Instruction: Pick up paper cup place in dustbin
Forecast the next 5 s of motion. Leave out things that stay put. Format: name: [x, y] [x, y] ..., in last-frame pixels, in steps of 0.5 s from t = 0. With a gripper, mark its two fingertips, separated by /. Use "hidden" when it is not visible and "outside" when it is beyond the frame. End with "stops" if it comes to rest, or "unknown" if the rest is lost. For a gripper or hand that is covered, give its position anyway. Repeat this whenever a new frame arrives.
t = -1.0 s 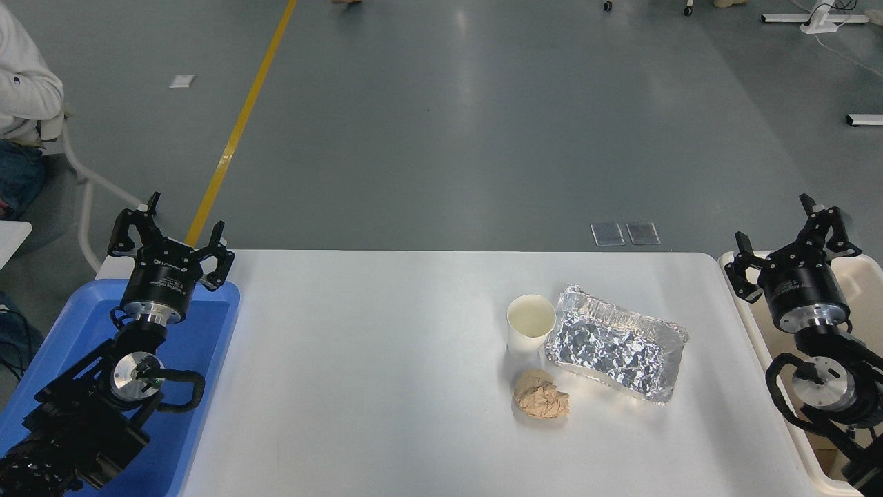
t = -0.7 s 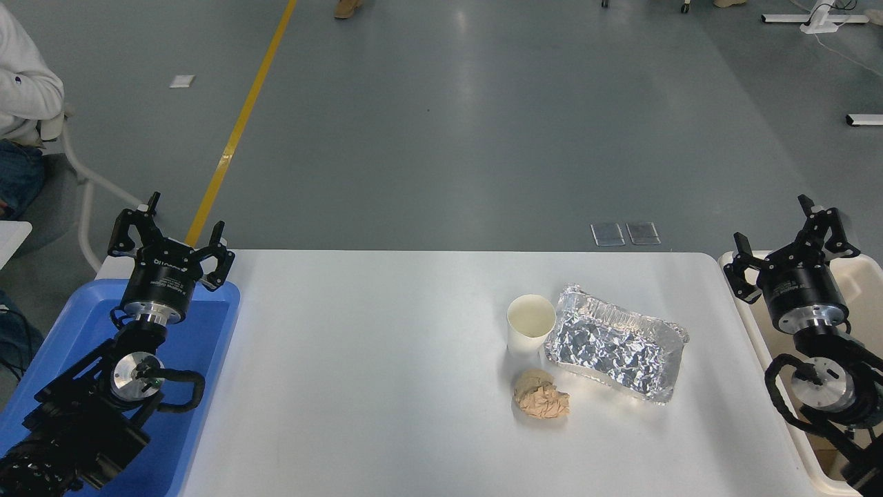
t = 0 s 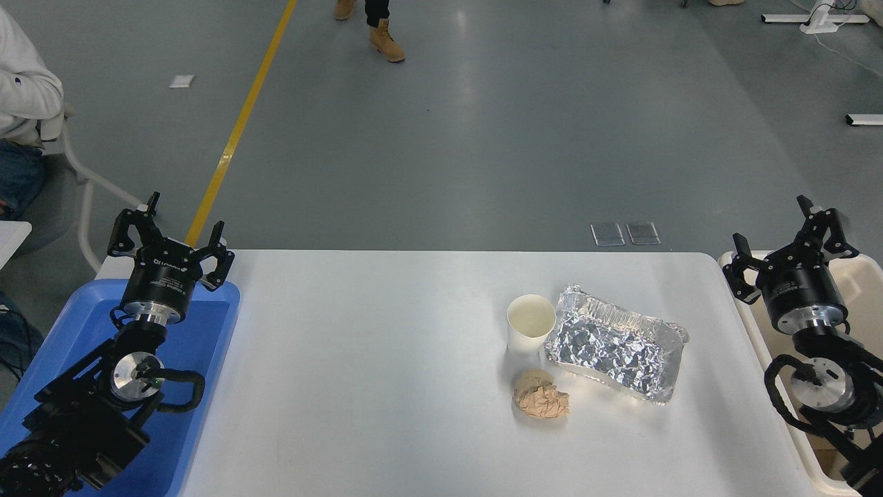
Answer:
robot's right gripper: [796, 198]/[737, 233] [800, 192]/[743, 229] [773, 163]/[743, 214] [742, 138]/[761, 190] [662, 72]/[708, 112] [605, 164]/[663, 196] [569, 225]/[629, 245] [533, 290]/[587, 305] [541, 314]/[591, 330] [556, 319]/[580, 327] [553, 325]/[553, 325]

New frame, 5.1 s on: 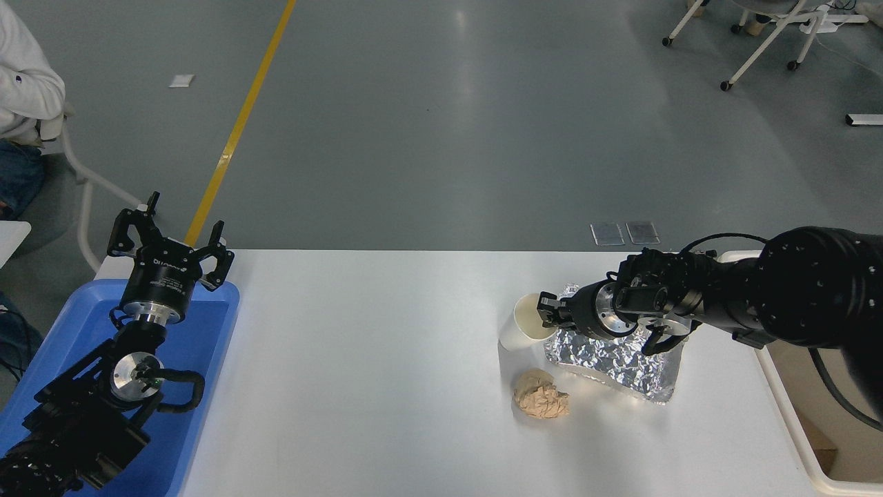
white paper cup: [527, 322] [516, 260] [567, 152] [632, 55] [750, 41] [870, 141] [882, 226] hidden hidden hidden hidden
robot's right gripper: [548, 323]/[548, 323] [539, 269]/[539, 269] [599, 143]/[599, 143] [648, 66]/[648, 66] [786, 37]/[786, 37] outside outside outside outside [770, 192]/[818, 224] [648, 181]/[700, 203]

